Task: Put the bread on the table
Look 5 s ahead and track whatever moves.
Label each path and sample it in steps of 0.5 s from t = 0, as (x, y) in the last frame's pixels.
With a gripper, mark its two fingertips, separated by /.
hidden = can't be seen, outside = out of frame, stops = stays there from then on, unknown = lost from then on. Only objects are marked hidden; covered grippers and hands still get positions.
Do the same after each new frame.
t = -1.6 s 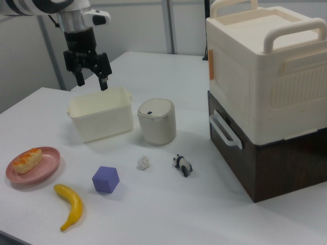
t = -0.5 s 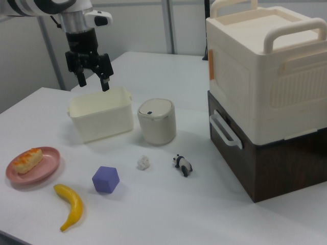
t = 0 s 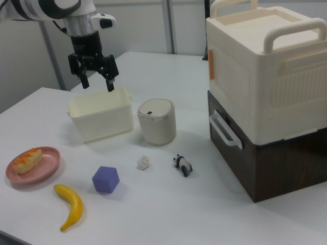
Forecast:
gripper: (111, 91)/(88, 89) (111, 91)/(88, 89) (106, 94)/(94, 93) (109, 90)/(86, 89) (83, 90)/(60, 89) (49, 91)/(27, 89) (23, 105)/(2, 103) (25, 130)/(4, 127) (28, 151)/(8, 147) (31, 161)/(15, 154) (32, 165)/(17, 158)

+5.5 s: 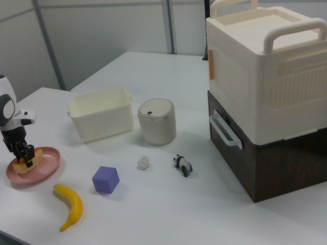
bread with orange topping: (28, 161) (55, 154) (82, 148) (108, 141) (110, 148) (111, 156) (112, 162) stops
gripper: (30, 166)/(21, 163) (28, 154)/(19, 151) (63, 132)/(51, 131) (114, 143)/(101, 141) (122, 150)/(104, 147) (125, 134)/(104, 131) (113, 106)/(90, 104) (98, 96)/(74, 93) (97, 96)/(74, 93) (105, 103)/(83, 100) (110, 95)/(88, 92)

